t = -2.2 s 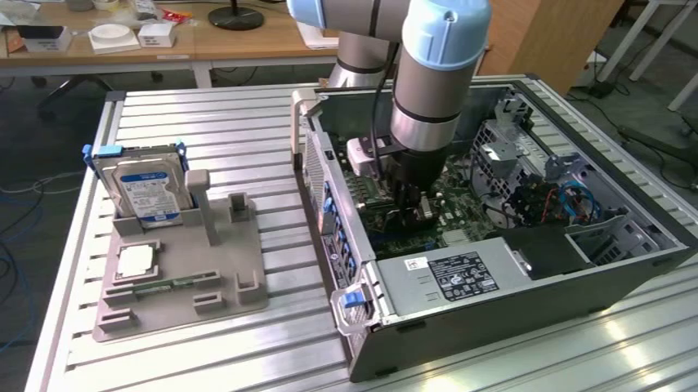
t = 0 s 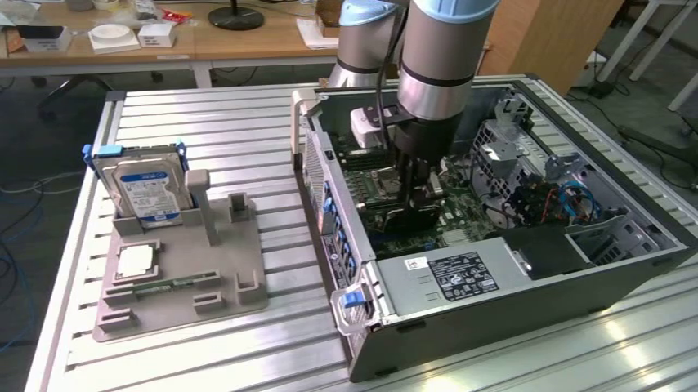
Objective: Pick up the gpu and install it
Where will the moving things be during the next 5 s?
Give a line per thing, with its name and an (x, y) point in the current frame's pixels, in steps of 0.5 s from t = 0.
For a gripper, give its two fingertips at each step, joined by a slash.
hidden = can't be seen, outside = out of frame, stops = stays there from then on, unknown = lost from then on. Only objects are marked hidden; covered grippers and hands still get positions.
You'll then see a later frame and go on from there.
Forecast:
gripper: (405, 201)/(411, 214) (406, 205)/(409, 210) (408, 207)/(408, 207) (408, 207)/(408, 207) (408, 207)/(408, 207) (408, 207)/(408, 207) (401, 209)/(401, 209) (398, 210)/(398, 210) (399, 207)/(399, 207) (394, 206)/(394, 206) (384, 207)/(384, 207)

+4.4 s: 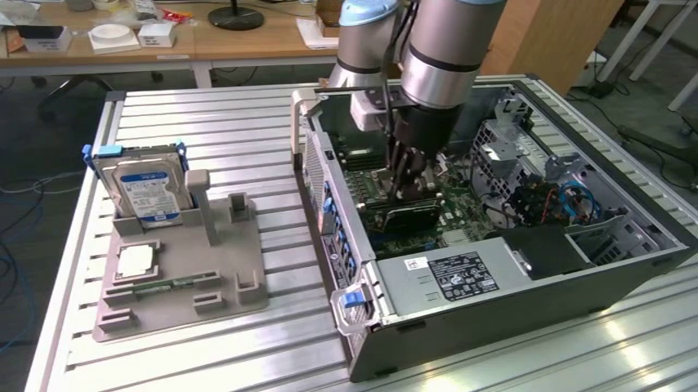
gripper: (396, 206)/(396, 206) (386, 207)/(386, 207) (380, 205)/(380, 205) (375, 202)/(375, 203) (369, 200)/(369, 201) (359, 198)/(359, 199) (353, 198)/(353, 199) stops

